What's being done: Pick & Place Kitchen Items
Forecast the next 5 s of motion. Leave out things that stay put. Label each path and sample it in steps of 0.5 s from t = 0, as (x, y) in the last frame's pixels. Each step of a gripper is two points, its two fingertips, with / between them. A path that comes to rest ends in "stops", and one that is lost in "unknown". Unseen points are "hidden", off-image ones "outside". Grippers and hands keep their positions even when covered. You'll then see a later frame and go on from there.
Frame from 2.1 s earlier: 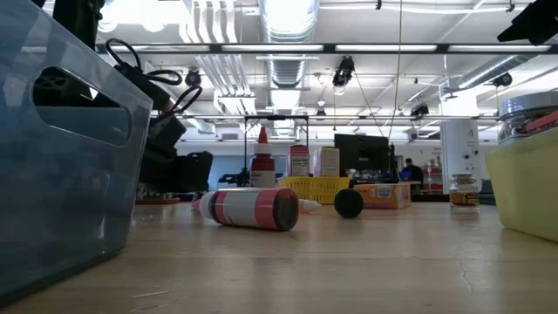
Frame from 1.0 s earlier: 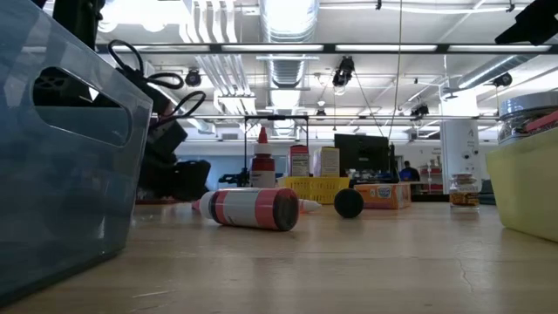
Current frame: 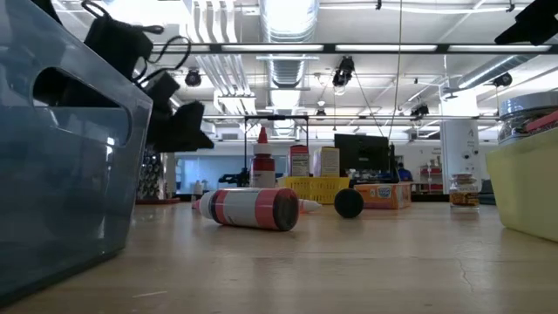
robot's left gripper: (198, 149)/(213, 146) (227, 110)/(235, 96) (247, 104)/(256, 92) (243, 67)/(254, 59) (243, 89)/(253, 85) (255, 130)/(264, 129) (267, 155)/(276, 154) (264, 167)/(272, 167) (263, 179)/(272, 178) (266, 166)/(277, 165) (265, 179)/(276, 179)

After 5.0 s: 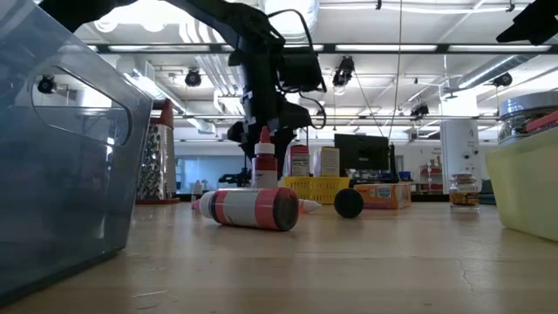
red squeeze bottle with red nozzle: (264, 174) (264, 174) (262, 174) (257, 174) (257, 174) (253, 174) (248, 174) (246, 174) (246, 174) (246, 174) (232, 173)
robot's left gripper: (265, 179)/(276, 179) (265, 191)/(274, 191) (266, 192)/(274, 193) (266, 194)/(275, 194) (264, 194)/(273, 194) (257, 204)/(264, 206) (260, 206)/(266, 206) (258, 206)/(262, 207) (258, 206)/(260, 206) (259, 206)/(260, 207) (244, 201)/(246, 201)

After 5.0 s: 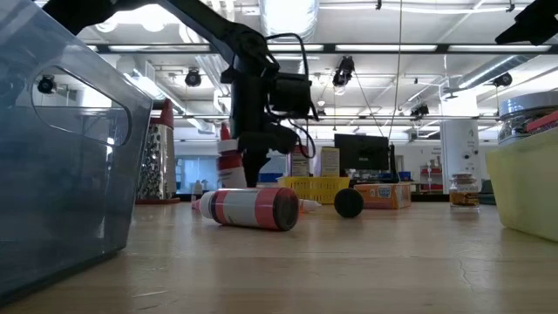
robot's left gripper: (244, 201)/(246, 201) (266, 184)/(272, 183) (270, 185)/(284, 182) (267, 194)/(293, 189) (267, 209)/(291, 206) (270, 211)/(286, 209) (272, 210)/(280, 209) (262, 210)/(281, 208) (254, 211)/(276, 209) stops

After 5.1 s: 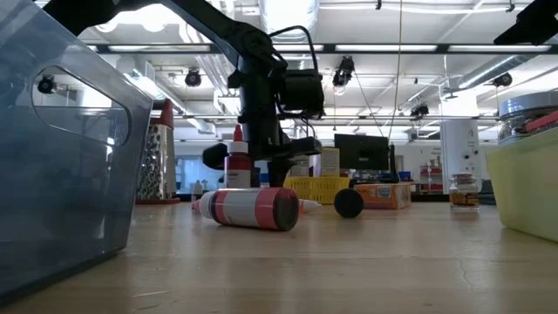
small orange piece: hidden hidden (273, 79) (219, 73) (195, 124) (200, 154) (207, 180) (219, 182) hidden hidden hidden
small dark bottle with white cap: (198, 194) (198, 194) (198, 194) (198, 194) (198, 194) (198, 194) (192, 195) (166, 202) stops
robot's left gripper: (261, 211)/(275, 210) (274, 196)/(281, 196) (285, 60)/(291, 59) (218, 67)/(222, 65) (197, 121)/(201, 119) (202, 150)/(207, 149) (208, 179)/(213, 179) (221, 182)/(226, 182) (236, 187)/(241, 187) (235, 188)/(243, 188) (237, 170)/(246, 170)

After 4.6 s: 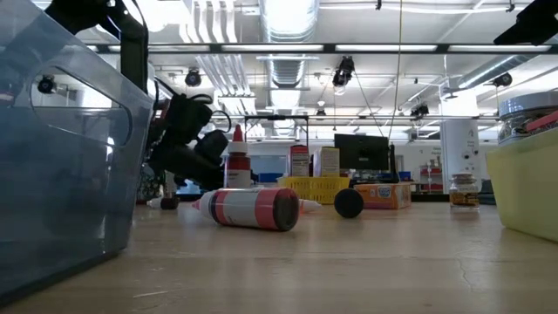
robot's left gripper: (234, 188)/(243, 189) (237, 158)/(246, 157) (232, 126)/(237, 121) (210, 55)/(211, 45) (206, 46)/(207, 35) (207, 49)/(209, 39) (188, 42)/(189, 32) (179, 52)/(181, 43) (177, 81)/(178, 74) (169, 116)/(171, 110) (150, 167)/(150, 165)
robot's right gripper: (519, 20)/(496, 44) (519, 20)/(496, 44) (519, 20)/(496, 44) (519, 20)/(496, 44) outside/(479, 13) outside outside (401, 22)/(394, 33) (396, 72)/(404, 74) (376, 82)/(382, 82) (380, 99)/(361, 92)

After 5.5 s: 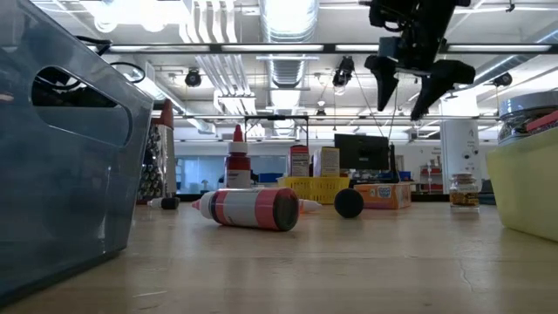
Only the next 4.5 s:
robot's right gripper: (410, 120)/(380, 112) (415, 148)/(381, 145) (405, 160)/(371, 165) (391, 171)/(358, 176) (399, 175)/(360, 181) (403, 188)/(362, 192) (407, 196)/(365, 200) (403, 196)/(365, 197) (402, 200)/(366, 197) (405, 205)/(369, 202)

